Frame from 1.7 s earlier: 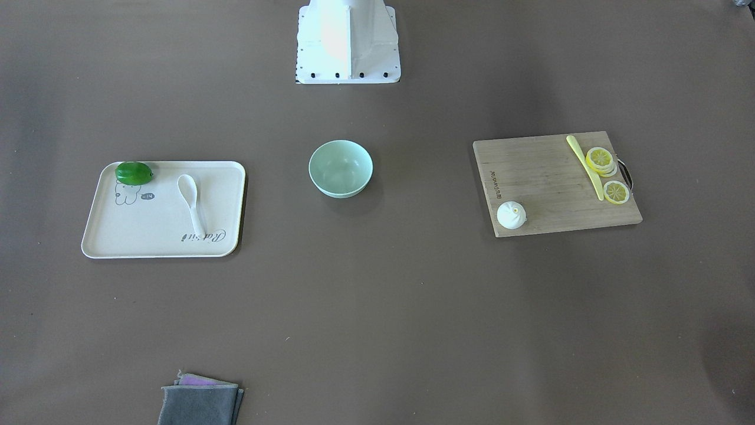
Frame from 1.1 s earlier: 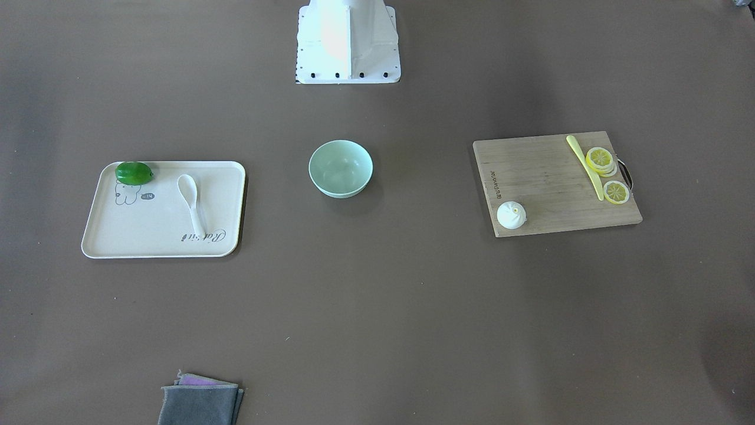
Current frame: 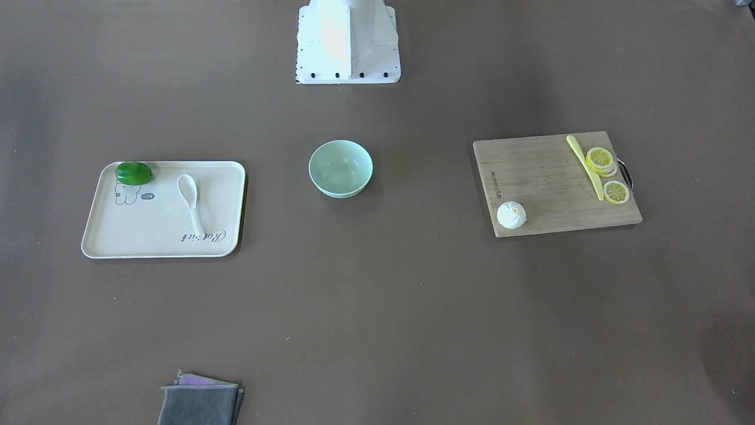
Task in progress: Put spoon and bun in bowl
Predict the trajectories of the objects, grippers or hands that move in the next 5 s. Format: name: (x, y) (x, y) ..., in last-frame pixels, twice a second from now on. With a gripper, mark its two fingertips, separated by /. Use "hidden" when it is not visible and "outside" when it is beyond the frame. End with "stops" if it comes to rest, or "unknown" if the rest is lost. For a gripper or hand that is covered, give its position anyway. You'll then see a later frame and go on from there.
white ceramic spoon: (191, 203) (191, 203) (191, 203) (191, 203) (191, 203) (191, 203) (191, 203) (191, 203) (192, 204) (195, 205) (213, 203)
robot's left gripper: outside outside outside outside/(722, 155) (703, 195)/(658, 178) (665, 208)/(621, 190) (659, 211)/(616, 193) (650, 214)/(607, 196) (650, 215)/(607, 196) (649, 214)/(606, 195) (632, 216)/(589, 198)
robot's right gripper: outside outside outside (13, 190)/outside (111, 191)/(63, 214) (181, 194)/(137, 213) (201, 206)/(161, 223) (205, 208)/(171, 222) (207, 208)/(183, 217) (201, 211)/(193, 214) (219, 208)/(211, 210)

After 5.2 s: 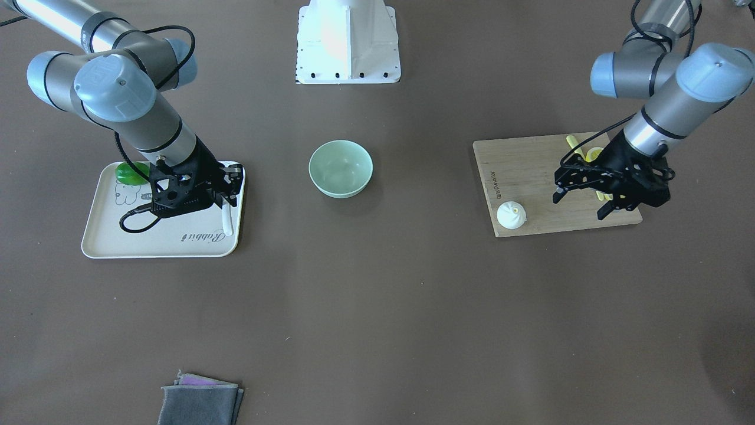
white ceramic spoon: (225, 201) (256, 191) (282, 182) (306, 172) (317, 166) (324, 166) (329, 172) (334, 179) stops
white steamed bun: (511, 215) (511, 215) (506, 214) (501, 214) (500, 216) (485, 213) (456, 203) (427, 194) (399, 184) (375, 175) (350, 166)
robot's left gripper: (598, 216)/(557, 200) (538, 209)/(500, 196) (518, 209)/(483, 198) (508, 208)/(499, 205) (514, 209)/(510, 208) (493, 207)/(489, 206) (477, 208)/(474, 208) (456, 201)/(453, 200) (382, 165)/(379, 164) (348, 141)/(345, 139) (353, 145)/(327, 134)
robot's right gripper: (234, 205)/(225, 207) (265, 197)/(256, 198) (297, 186)/(288, 187) (314, 179)/(305, 180) (320, 174)/(312, 175) (339, 165)/(331, 166) (344, 169)/(331, 171) (349, 166)/(309, 173) (283, 190)/(239, 198) (252, 199)/(206, 207) (246, 198)/(201, 206)

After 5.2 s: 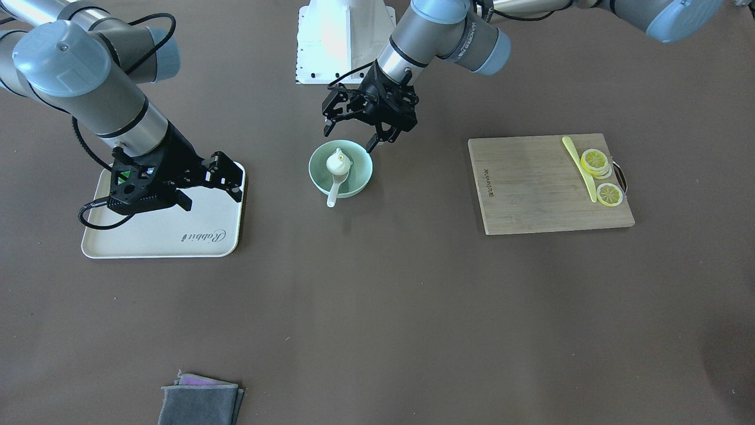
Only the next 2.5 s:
robot's left gripper: (367, 151)/(328, 136) (445, 163)/(403, 155) (624, 190)/(577, 184) outside outside outside
robot's right gripper: (237, 199)/(191, 207) (136, 191)/(89, 203) (13, 179)/outside outside outside outside

